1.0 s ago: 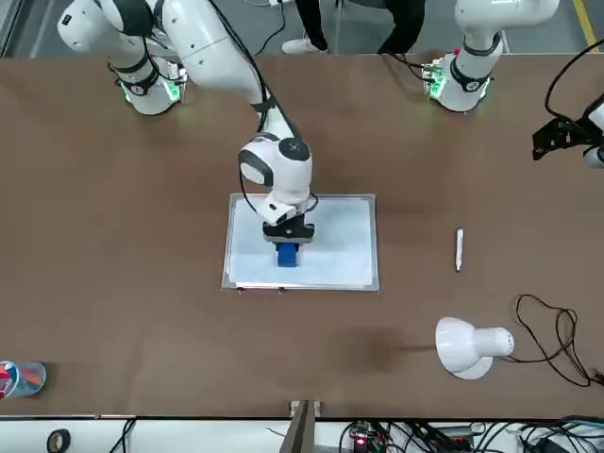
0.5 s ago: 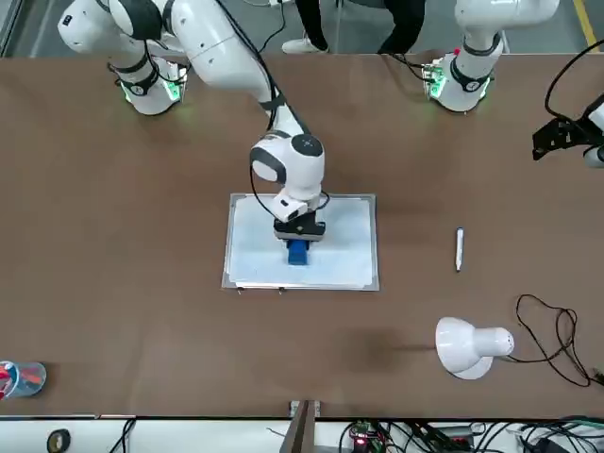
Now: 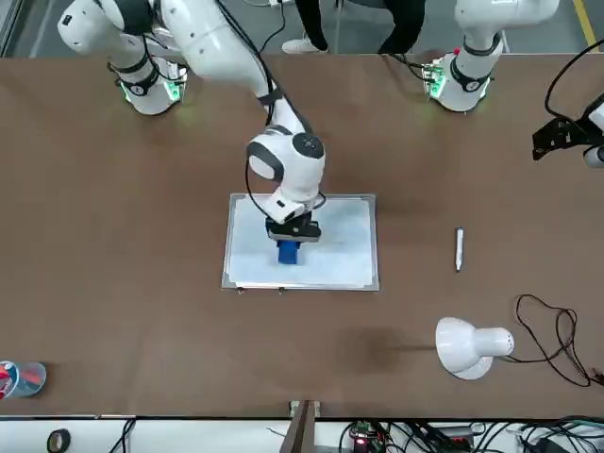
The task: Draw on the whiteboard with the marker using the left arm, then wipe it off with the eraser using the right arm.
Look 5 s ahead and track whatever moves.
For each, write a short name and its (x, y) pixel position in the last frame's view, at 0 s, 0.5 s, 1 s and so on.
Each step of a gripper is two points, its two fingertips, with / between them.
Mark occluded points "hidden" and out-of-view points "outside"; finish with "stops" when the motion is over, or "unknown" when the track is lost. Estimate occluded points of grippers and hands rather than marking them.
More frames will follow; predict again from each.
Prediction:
blue eraser: (288, 247) (242, 243) (170, 241) (121, 242) (104, 248) (97, 252) (101, 254) stops
left gripper: (277, 246)/(299, 247) (229, 242)/(253, 242) (157, 241)/(182, 240) (108, 243)/(133, 241) (92, 248)/(116, 247) (86, 252)/(109, 252) (91, 254)/(112, 255) stops

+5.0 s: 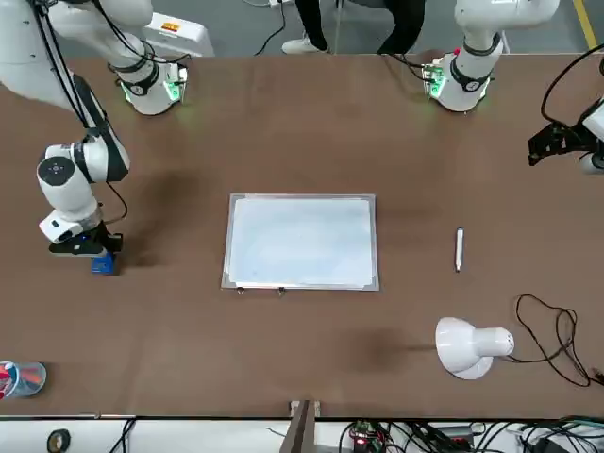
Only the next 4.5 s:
left gripper: (93, 255)/(115, 257) (95, 256)/(117, 258) (91, 255)/(124, 259) (94, 259)/(128, 262) (102, 257)/(138, 259) (72, 246)/(110, 250) (14, 226)/(49, 234) (0, 201)/(23, 209) (0, 190)/(18, 197) (0, 192)/(26, 200)

